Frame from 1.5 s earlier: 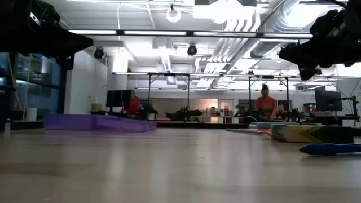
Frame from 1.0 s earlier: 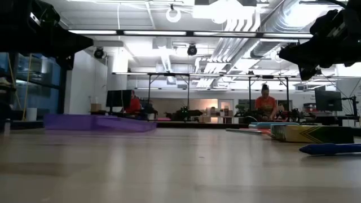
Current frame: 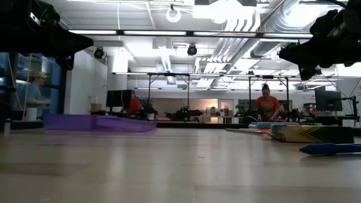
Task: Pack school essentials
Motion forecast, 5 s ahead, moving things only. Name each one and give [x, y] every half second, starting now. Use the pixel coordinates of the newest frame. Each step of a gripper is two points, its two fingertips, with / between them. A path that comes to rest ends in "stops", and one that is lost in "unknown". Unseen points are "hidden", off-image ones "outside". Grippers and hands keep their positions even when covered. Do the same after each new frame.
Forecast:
robot's left gripper: [95, 44]/[95, 44] [95, 44]/[95, 44] [95, 44]/[95, 44] [95, 44]/[95, 44] [95, 44]/[95, 44] [95, 42]/[95, 42] outside outside outside stops
robot's right gripper: [278, 57]/[278, 57] [278, 57]/[278, 57] [278, 57]/[278, 57] [278, 57]/[278, 57] [287, 8]/[287, 8] outside outside outside outside outside/[328, 49] outside/[353, 136]

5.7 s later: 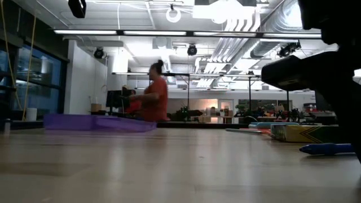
blue-handled scissors: hidden hidden hidden [353, 151] [276, 45] [214, 20] [199, 14] [196, 17] [191, 25] [186, 33] [184, 37]
robot's left gripper: outside outside outside outside outside outside outside [143, 2]/[143, 2] [163, 18]/[164, 17] [167, 26]/[172, 12] [171, 21]/[177, 6]
robot's right gripper: outside outside outside [341, 155]/[340, 155] [213, 34]/[213, 34] [182, 6]/[182, 6] outside [191, 6]/[191, 6] [189, 28]/[189, 28] stops

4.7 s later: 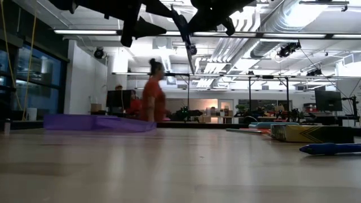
blue-handled scissors: [184, 36] [184, 38] [184, 38] [185, 35] [163, 23] [137, 8] [111, 4] [111, 5] [120, 12] [85, 76] [87, 104]
robot's left gripper: [167, 31]/[174, 18] [174, 24]/[182, 11] [180, 18]/[183, 13] [186, 9]/[187, 7] [186, 9]/[186, 8] outside outside outside outside [104, 66]/[104, 67] [104, 100]/[105, 101]
robot's right gripper: [188, 29]/[188, 29] [187, 28]/[187, 28] [188, 28]/[188, 28] [185, 28]/[185, 28] [183, 23]/[186, 26] [198, 3]/[204, 13] outside outside outside outside outside

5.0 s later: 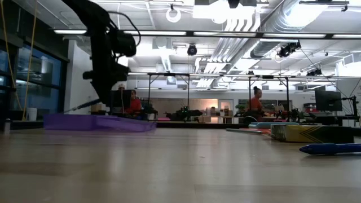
robot's left gripper: [104, 100]/[105, 101] [102, 114]/[103, 114] [101, 117]/[102, 118] [108, 108]/[111, 110] [137, 40]/[141, 35] outside outside outside outside [75, 11]/outside outside

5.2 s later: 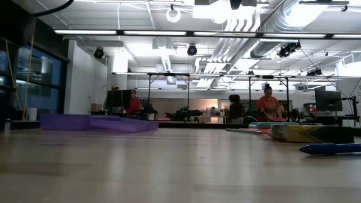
pink pen: hidden hidden hidden hidden hidden [117, 3] [127, 10] [131, 18] [119, 51] [93, 101] [90, 114]
robot's left gripper: outside outside outside outside outside outside outside outside [114, 53]/[115, 53] [89, 106]/[90, 106] [85, 118]/[86, 119]

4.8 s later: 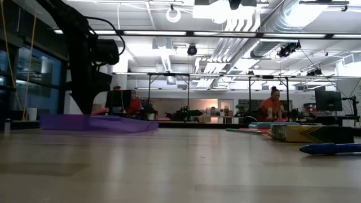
robot's left gripper: [88, 114]/[88, 114] [83, 121]/[85, 122] [93, 109]/[98, 110] [136, 13]/[138, 5] outside outside outside outside stops
robot's right gripper: outside outside outside outside outside outside [218, 26]/[220, 28] [244, 88]/[253, 92] [247, 125]/[259, 126] [244, 128]/[253, 129] [250, 135]/[254, 135]

